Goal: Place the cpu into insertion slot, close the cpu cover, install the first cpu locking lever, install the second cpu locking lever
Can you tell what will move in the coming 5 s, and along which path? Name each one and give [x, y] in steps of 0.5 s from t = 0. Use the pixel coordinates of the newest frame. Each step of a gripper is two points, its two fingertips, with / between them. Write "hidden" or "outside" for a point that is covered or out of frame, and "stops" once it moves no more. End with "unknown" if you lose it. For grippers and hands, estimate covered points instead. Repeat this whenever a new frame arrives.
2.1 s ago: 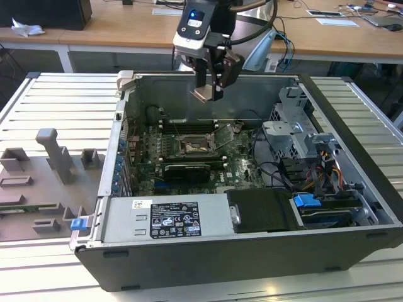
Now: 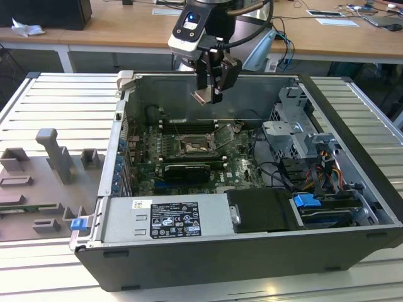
silver CPU chip: [204, 96] [204, 96] [204, 97] [204, 97] [204, 98] [204, 99] [204, 100] [204, 101] stops
gripper: [215, 104]/[203, 92] [215, 105]/[203, 93] [214, 105]/[203, 94] [214, 106]/[203, 94] [214, 107]/[204, 95] [214, 108]/[204, 96] [214, 109]/[204, 97] [213, 110]/[204, 98] stops

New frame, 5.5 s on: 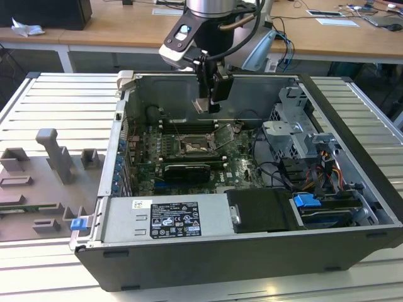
silver CPU chip: [204, 105] [204, 107] [204, 108] [204, 110] [204, 111] [204, 112] [204, 114] stops
gripper: [213, 114]/[205, 101] [212, 115]/[205, 102] [212, 116]/[205, 103] [212, 117]/[205, 104] [212, 119]/[206, 106] [211, 121]/[206, 108] [211, 122]/[206, 110] stops

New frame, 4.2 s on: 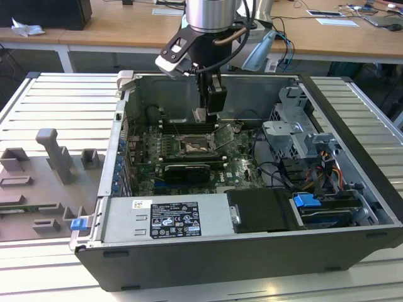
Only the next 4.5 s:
silver CPU chip: [204, 115] [204, 116] [204, 116] [204, 116] [204, 117] [204, 118] [204, 118] [204, 119] [203, 120] [203, 123]
gripper: [210, 124]/[206, 111] [210, 124]/[205, 111] [210, 125]/[205, 112] [210, 125]/[205, 112] [210, 126]/[205, 113] [210, 126]/[205, 113] [210, 127]/[205, 114] [210, 127]/[205, 114] [210, 128]/[205, 115] [210, 132]/[205, 119]

